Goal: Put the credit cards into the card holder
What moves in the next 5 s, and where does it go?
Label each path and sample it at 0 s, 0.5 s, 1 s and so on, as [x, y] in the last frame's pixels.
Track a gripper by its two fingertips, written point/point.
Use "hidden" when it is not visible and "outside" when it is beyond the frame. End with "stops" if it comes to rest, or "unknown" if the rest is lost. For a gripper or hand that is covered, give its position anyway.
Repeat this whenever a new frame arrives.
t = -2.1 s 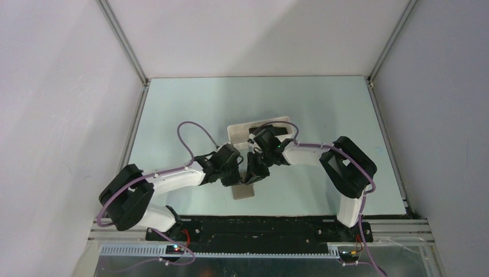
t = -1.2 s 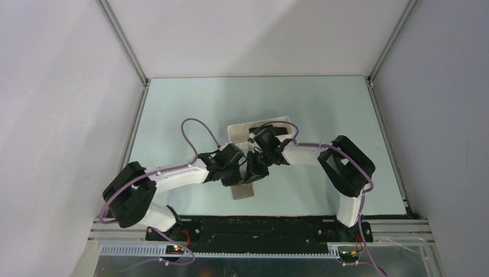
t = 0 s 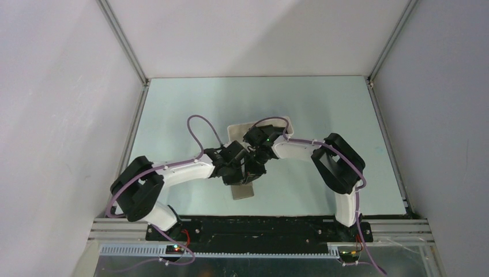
taupe card holder: [241, 183] [241, 183] [241, 183] [241, 183] [252, 186] [254, 186] stops
robot's left gripper: [241, 184]/[241, 184] [241, 185]/[241, 185] [241, 186]/[241, 186] [242, 186]/[242, 186] [254, 186]/[254, 186] [254, 187]/[254, 187] [256, 188]/[256, 188] [256, 188]/[256, 188] [256, 190]/[256, 190] [259, 188]/[259, 188] [254, 184]/[258, 184]
robot's right gripper: [247, 185]/[247, 185] [247, 186]/[247, 186] [248, 186]/[248, 186] [248, 185]/[248, 185] [258, 185]/[262, 185] [262, 184]/[265, 184] [260, 186]/[260, 186] stops

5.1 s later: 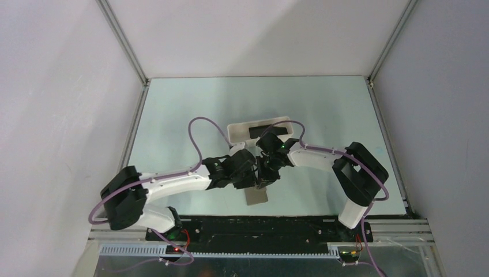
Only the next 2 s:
robot's left gripper: [251, 183]/[257, 182] [231, 171]/[243, 165] [176, 147]/[196, 142] [153, 150]/[173, 142] [154, 139]/[175, 132]
robot's right gripper: [258, 187]/[258, 187] [256, 171]/[265, 170] [308, 152]/[329, 156] [326, 149]/[347, 153] [323, 136]/[344, 138]

